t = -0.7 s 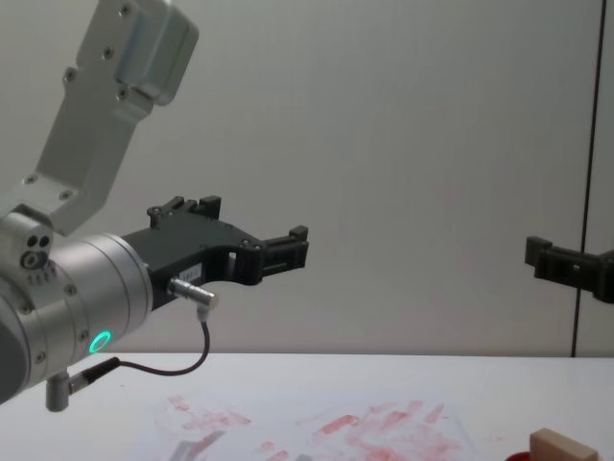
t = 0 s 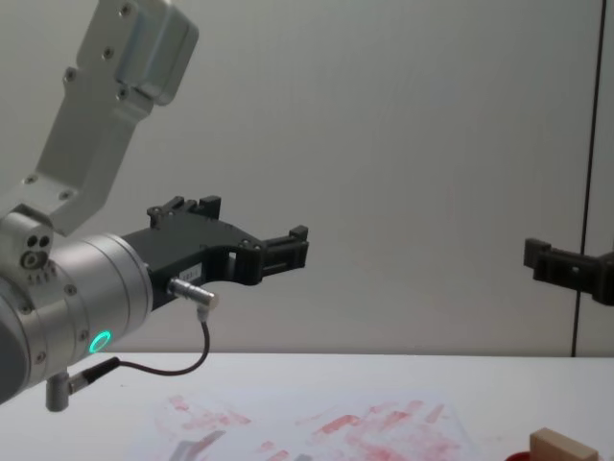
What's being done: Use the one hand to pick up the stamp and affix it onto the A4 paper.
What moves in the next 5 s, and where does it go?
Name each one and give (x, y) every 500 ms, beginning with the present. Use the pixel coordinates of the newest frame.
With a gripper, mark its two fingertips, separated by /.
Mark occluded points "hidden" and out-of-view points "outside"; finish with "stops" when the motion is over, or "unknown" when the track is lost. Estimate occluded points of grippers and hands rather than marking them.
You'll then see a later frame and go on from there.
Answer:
wooden block stamp: (562, 458) (562, 458) (562, 458) (562, 458) (563, 457) (564, 456) (539, 421) (486, 389) (451, 401) (433, 422) (428, 429)
right gripper: (533, 253)/(612, 230) (531, 316)/(609, 288) (528, 379)/(603, 347) (526, 442)/(598, 405) (539, 447)/(589, 423) (552, 453)/(580, 440) (530, 420)/(555, 408) (479, 387)/(503, 376) (444, 401)/(466, 391) (427, 422)/(448, 412) (421, 429)/(442, 419)

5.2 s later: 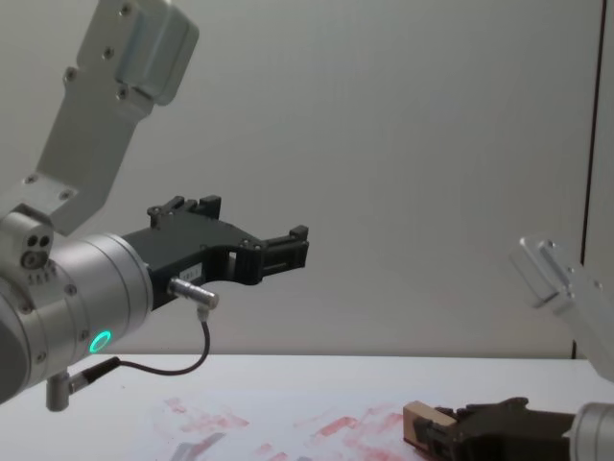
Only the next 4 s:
wooden block stamp: (428, 429) (441, 378) (491, 362) (531, 401) (547, 434) (555, 454) stops
right gripper: (421, 429)/(442, 419) (435, 376)/(459, 368) (485, 358)/(508, 350) (524, 401)/(548, 388) (540, 435)/(564, 422) (545, 456)/(570, 442) (533, 459)/(572, 440) (521, 401)/(580, 375) (514, 365)/(584, 336)

